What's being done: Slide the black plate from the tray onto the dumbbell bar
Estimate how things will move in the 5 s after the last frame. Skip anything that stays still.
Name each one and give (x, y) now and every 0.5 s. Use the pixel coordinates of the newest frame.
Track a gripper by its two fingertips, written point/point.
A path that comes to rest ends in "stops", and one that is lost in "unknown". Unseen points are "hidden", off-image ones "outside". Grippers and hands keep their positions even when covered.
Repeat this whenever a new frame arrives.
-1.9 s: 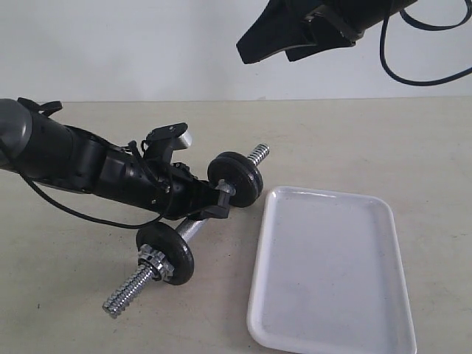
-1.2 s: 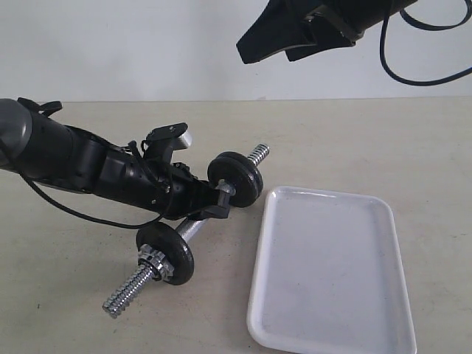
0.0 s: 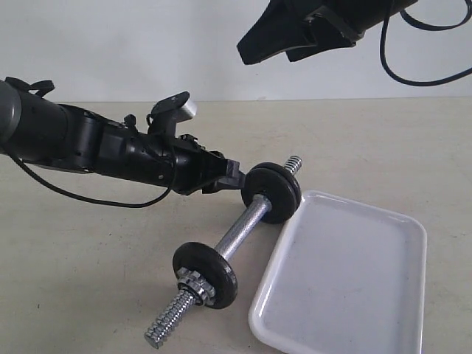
robot's left gripper: (233, 184)/(249, 185) (224, 106)/(239, 111) outside outside stops
robot's right gripper: (241, 55)/(283, 56) (255, 62)/(300, 55) outside outside outside outside outside outside outside outside outside

